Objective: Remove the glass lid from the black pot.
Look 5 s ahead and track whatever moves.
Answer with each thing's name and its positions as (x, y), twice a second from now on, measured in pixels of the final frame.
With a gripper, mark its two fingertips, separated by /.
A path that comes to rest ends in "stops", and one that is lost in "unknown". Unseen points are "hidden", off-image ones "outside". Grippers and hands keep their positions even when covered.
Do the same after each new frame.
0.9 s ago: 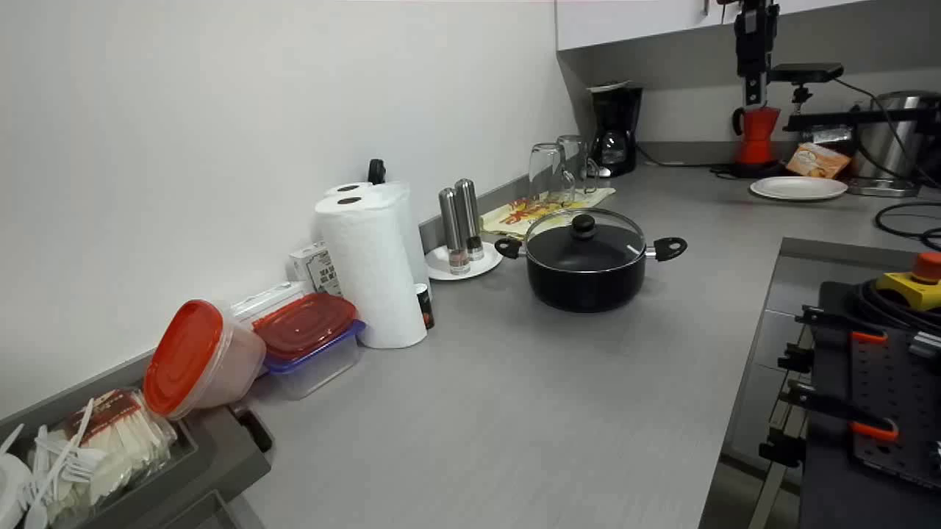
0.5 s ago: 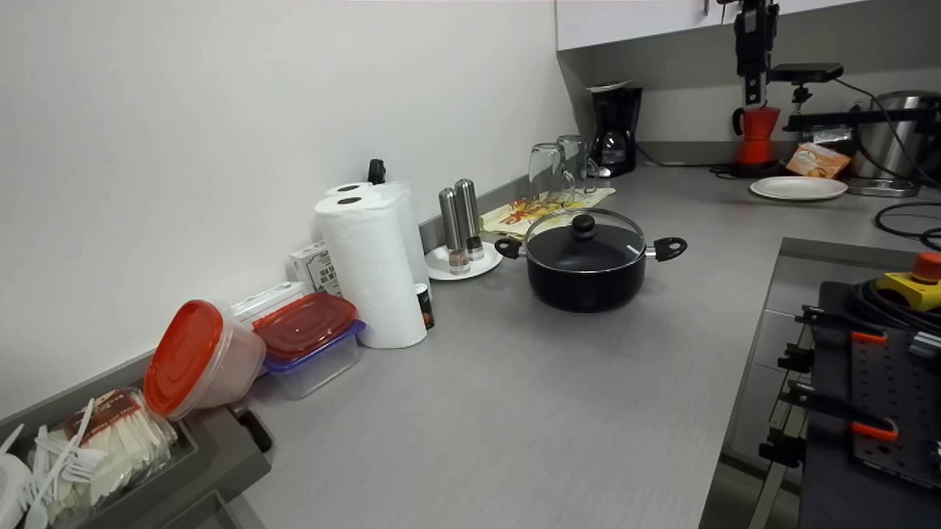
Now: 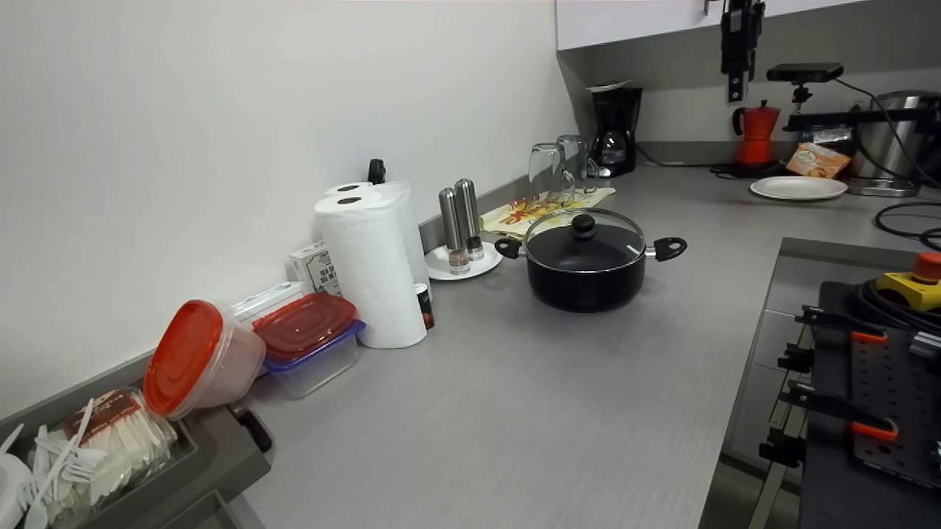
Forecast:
gripper: (745, 81)/(737, 104) (650, 70)/(632, 94) (613, 119)/(594, 145) (604, 144)/(585, 170) (603, 170)/(586, 197) (600, 183)/(583, 209) (596, 194)/(578, 220) (599, 204)/(581, 229) stops

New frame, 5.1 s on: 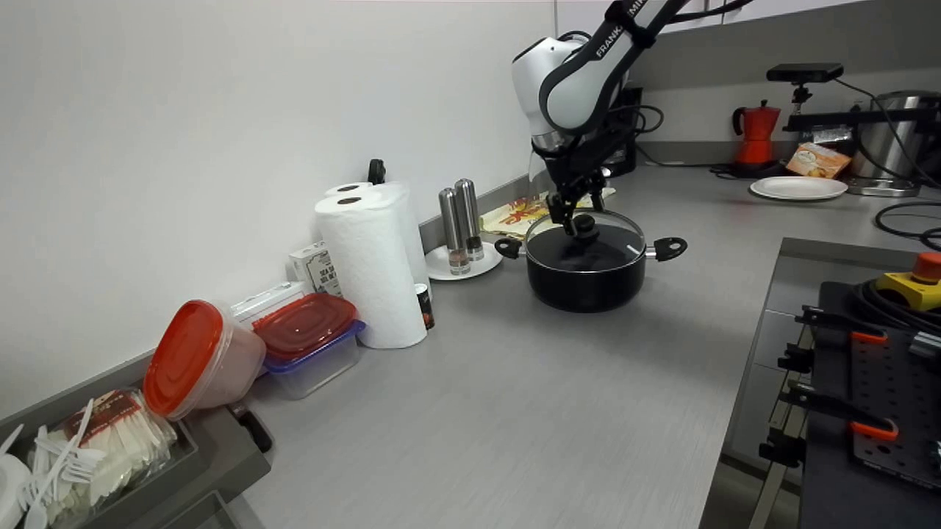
glass lid with black knob: (585, 240) (584, 240) (584, 240) (557, 221) (523, 216) (486, 270) (490, 381) (516, 411) stops
gripper: (599, 212)/(575, 235) (594, 220)/(581, 233) (594, 220)/(581, 233) (569, 199)/(556, 211) (538, 191)/(526, 204) (498, 235)/(492, 252) (495, 331)/(498, 356) (516, 368)/(524, 394) stops

